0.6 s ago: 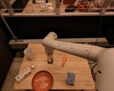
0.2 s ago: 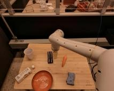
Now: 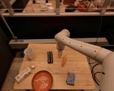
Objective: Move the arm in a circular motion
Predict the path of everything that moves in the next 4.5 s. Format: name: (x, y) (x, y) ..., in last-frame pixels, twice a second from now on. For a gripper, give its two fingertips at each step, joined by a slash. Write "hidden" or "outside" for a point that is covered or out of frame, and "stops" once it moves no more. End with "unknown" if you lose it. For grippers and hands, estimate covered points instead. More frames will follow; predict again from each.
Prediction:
robot's right gripper: (60, 58)/(59, 47) (71, 59)/(71, 49) (77, 65)/(75, 53) (71, 71)/(68, 58) (58, 73)/(54, 60) (51, 64)/(47, 53) (56, 58)/(54, 48) (67, 58)/(66, 48) (76, 62)/(74, 52) (75, 73)/(72, 60)

